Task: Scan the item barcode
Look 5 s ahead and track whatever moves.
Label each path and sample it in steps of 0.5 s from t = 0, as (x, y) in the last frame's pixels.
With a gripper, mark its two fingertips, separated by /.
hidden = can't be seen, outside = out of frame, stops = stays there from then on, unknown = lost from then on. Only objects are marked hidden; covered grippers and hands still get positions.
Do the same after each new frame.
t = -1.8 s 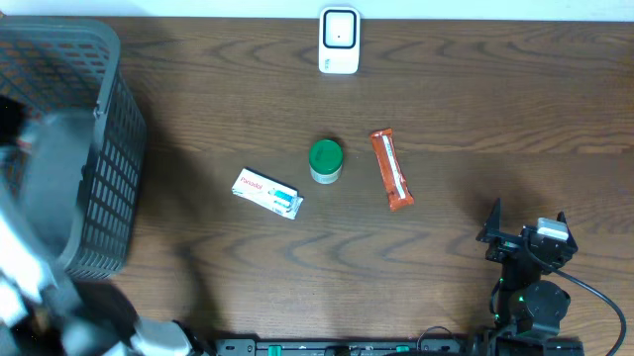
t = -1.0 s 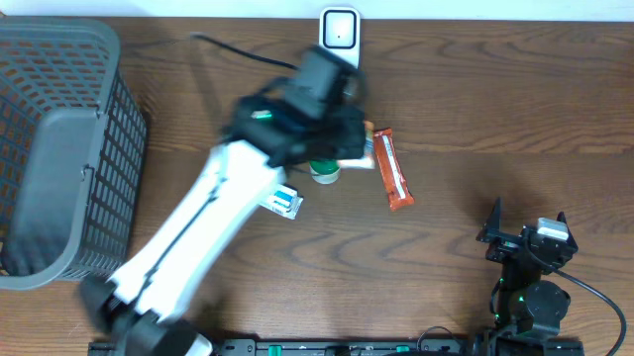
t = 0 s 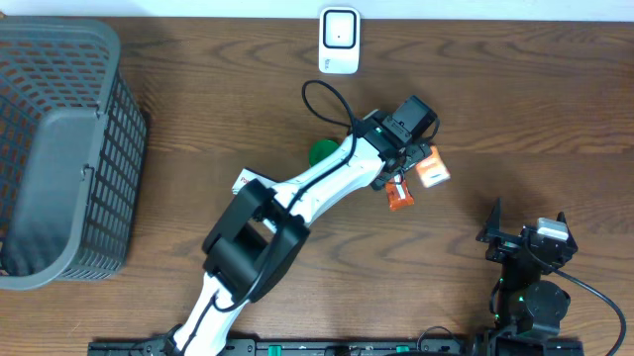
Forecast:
left gripper: (428, 151)/(396, 182) (371, 81)/(363, 111) (123, 12)/(168, 55) (91, 27)/(141, 75) (95, 30)/(147, 79) (41, 101)/(24, 124) (27, 124)/(0, 137) (29, 119)/(0, 134) stops
right gripper: (498, 199)/(562, 212) (498, 199)/(562, 212) (496, 194)/(560, 207) (459, 224)/(497, 190) (492, 190)/(497, 174) (444, 172)/(440, 149) (426, 174)/(422, 155) (430, 155)/(422, 134) (454, 173)/(462, 150) (456, 175)/(471, 154) (441, 167)/(440, 150)

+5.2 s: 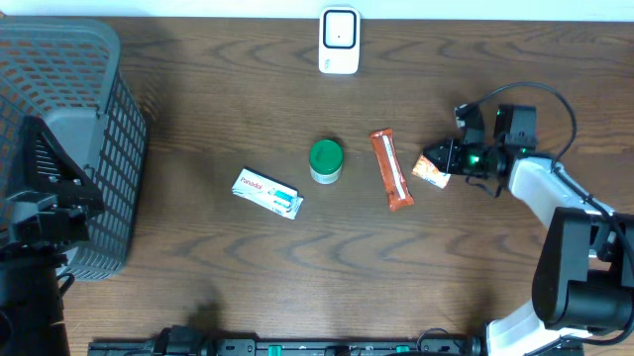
small orange and white packet: (432, 169) (433, 168) (432, 169) (433, 172) (435, 173) (436, 167) (438, 160) (418, 119) (398, 78) (377, 38) (343, 32)
left gripper: (30, 118)/(0, 133) (30, 118)/(0, 133) (30, 118)/(0, 133) (30, 118)/(0, 133) (30, 118)/(0, 133) outside outside outside outside (61, 327)/(0, 354) (63, 326)/(0, 354)
right gripper: (436, 166)/(424, 150) (460, 148)/(424, 130) (456, 179)/(417, 151) (453, 184)/(414, 155) (454, 183)/(415, 156) (454, 171)/(421, 151) (455, 159)/(427, 146) (429, 121)/(410, 106) (403, 83)/(394, 66) (377, 45)/(377, 26) (341, 44)/(342, 18)

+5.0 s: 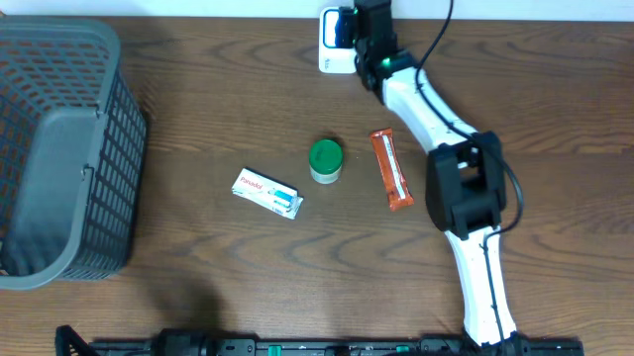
small orange and white packet: (343, 32) (338, 36) (492, 33) (572, 145) (620, 213) hidden (623, 219) stops
red-orange snack bar: (391, 169) (391, 169) (391, 169) (391, 169) (391, 169) (391, 169) (391, 169) (390, 170) (389, 174) (393, 196) (395, 221)
left gripper: (63, 326)/(0, 354) (81, 307)/(6, 347) (84, 302)/(10, 343) (90, 302)/(14, 343) (109, 298)/(31, 332) (146, 288)/(66, 306) (154, 286)/(73, 301) stops
right gripper: (341, 44)/(342, 18) (333, 51)/(337, 24) (490, 49)/(490, 24) (576, 148)/(563, 131) (586, 193)/(558, 180) (481, 156)/(439, 140) (416, 163)/(383, 153) (395, 184)/(378, 174) (399, 196)/(389, 189) (412, 199)/(401, 191) (421, 206)/(408, 196)

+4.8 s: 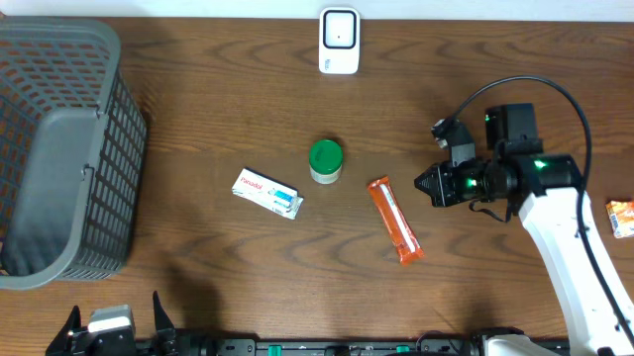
red-orange snack bar: (395, 221) (395, 221) (397, 220) (403, 219) (397, 209) (374, 179) (366, 167) (343, 135) (317, 72) (334, 45) (362, 28)
right gripper: (426, 194)/(415, 182) (413, 225)/(398, 216) (413, 241)/(388, 236) (416, 242)/(396, 239) (412, 232)/(397, 228) (398, 206)/(385, 197) (393, 196)/(380, 186) (363, 166)/(351, 156) (320, 103)/(314, 94) (338, 71)/(332, 62) (372, 48)/(363, 40)

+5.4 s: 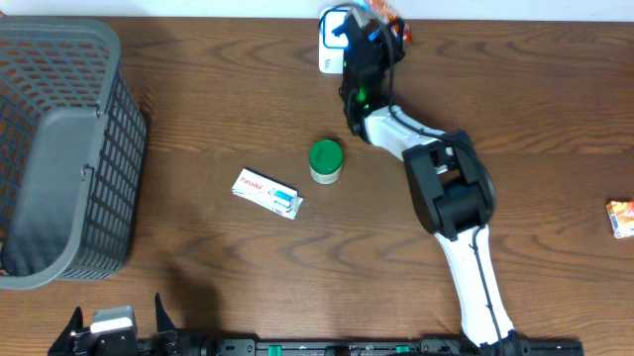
red-orange snack bar: (384, 14) (374, 26) (365, 37) (363, 39) (366, 41) (370, 42) (388, 37) (514, 74) (611, 152) (608, 170) (608, 170)
right gripper: (399, 30)/(387, 22) (390, 40)/(379, 33) (381, 50)/(370, 44) (380, 52)/(370, 45) (382, 54)/(372, 47) (384, 55)/(374, 49) (402, 48)/(392, 41) (517, 87)/(503, 76) (616, 152)/(588, 139) (508, 139)/(464, 110) (376, 153)/(346, 104)

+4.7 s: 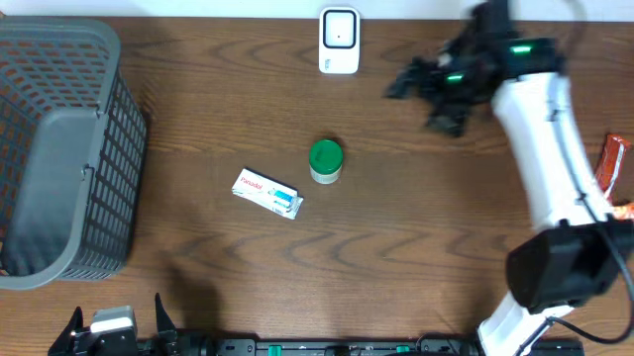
white jar with green lid: (325, 161) (325, 161) (326, 164) (331, 170) (373, 168) (382, 165) stops
right gripper: (436, 129)/(388, 93) (337, 170)/(317, 111) (331, 179)/(318, 133) (349, 179)/(317, 158) (387, 161)/(347, 173) (396, 156)/(341, 162) (384, 181)/(349, 143) (385, 183)/(373, 144) (391, 175)/(370, 141) (406, 162)/(361, 157) (419, 158)/(355, 148)

